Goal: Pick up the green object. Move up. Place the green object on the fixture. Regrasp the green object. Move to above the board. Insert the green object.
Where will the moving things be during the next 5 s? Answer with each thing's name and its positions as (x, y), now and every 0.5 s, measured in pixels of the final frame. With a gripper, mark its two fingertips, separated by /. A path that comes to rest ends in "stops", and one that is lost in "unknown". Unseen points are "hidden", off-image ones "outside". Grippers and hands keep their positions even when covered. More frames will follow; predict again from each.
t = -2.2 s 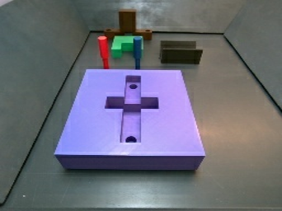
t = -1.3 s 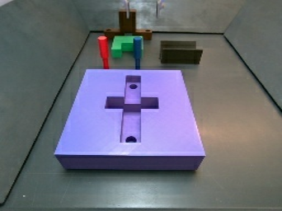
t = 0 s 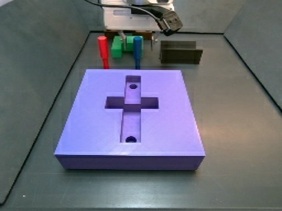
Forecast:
green U-shaped block: (127, 46) (127, 46) (126, 45) (125, 45) (123, 44) (122, 39) (126, 28) (137, 18) (150, 6) (160, 10) (168, 15)
gripper: (151, 49)/(126, 49) (150, 53)/(125, 53) (142, 53)/(132, 53) (141, 52)/(130, 52) (138, 53)/(127, 53) (139, 45)/(128, 45) (140, 39)/(128, 39) (156, 21)/(143, 20) (170, 11)/(156, 10) (179, 11)/(166, 12) (187, 10)/(173, 11)

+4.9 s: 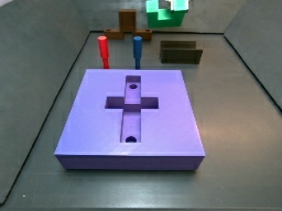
green U-shaped block: (167, 14) (174, 19) (180, 28) (184, 37) (182, 42) (183, 42) (183, 44) stops
gripper: (186, 10)/(172, 11) (193, 13)/(180, 15) (201, 22)/(187, 24) (203, 35)/(190, 36) (201, 38)/(188, 39) (203, 42)/(190, 41) (203, 44)/(190, 43) (211, 43)/(182, 43) (215, 19)/(185, 23) (213, 10)/(182, 14) (216, 14)/(185, 15)

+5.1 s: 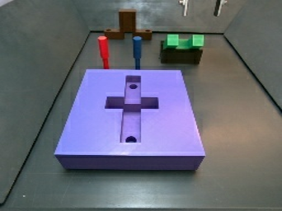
gripper: (216, 14)/(185, 15) (217, 13)/(184, 17) (219, 10)/(185, 15) (217, 9)/(184, 6) (216, 19)/(186, 14) (219, 19)/(188, 19) (213, 26)/(184, 27) (209, 37)/(182, 35) (209, 42)/(183, 41) (208, 45)/(181, 44) (208, 43)/(181, 43)

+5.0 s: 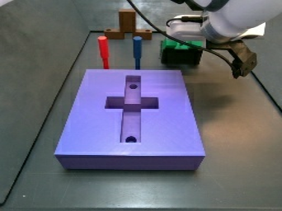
green U-shaped block: (183, 45) (183, 44) (183, 44) (183, 44) hidden hidden hidden hidden hidden (106, 0) (120, 11)
gripper: (208, 43)/(181, 43) (201, 41)/(189, 41) (201, 41)/(189, 40) (201, 41)/(189, 41) (212, 12)/(198, 11) outside outside outside outside outside outside

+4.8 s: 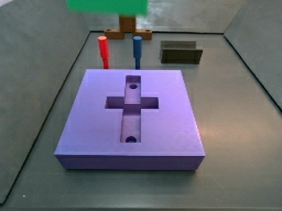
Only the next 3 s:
green U-shaped block: (107, 0) (141, 29) (148, 61) (139, 73) (139, 75) (131, 80) (129, 87)
gripper: outside (183, 15)/(154, 15) (181, 49)/(158, 49) (172, 66)/(148, 67) (171, 65)/(149, 65) (161, 72)/(140, 72) (160, 80)/(139, 80)

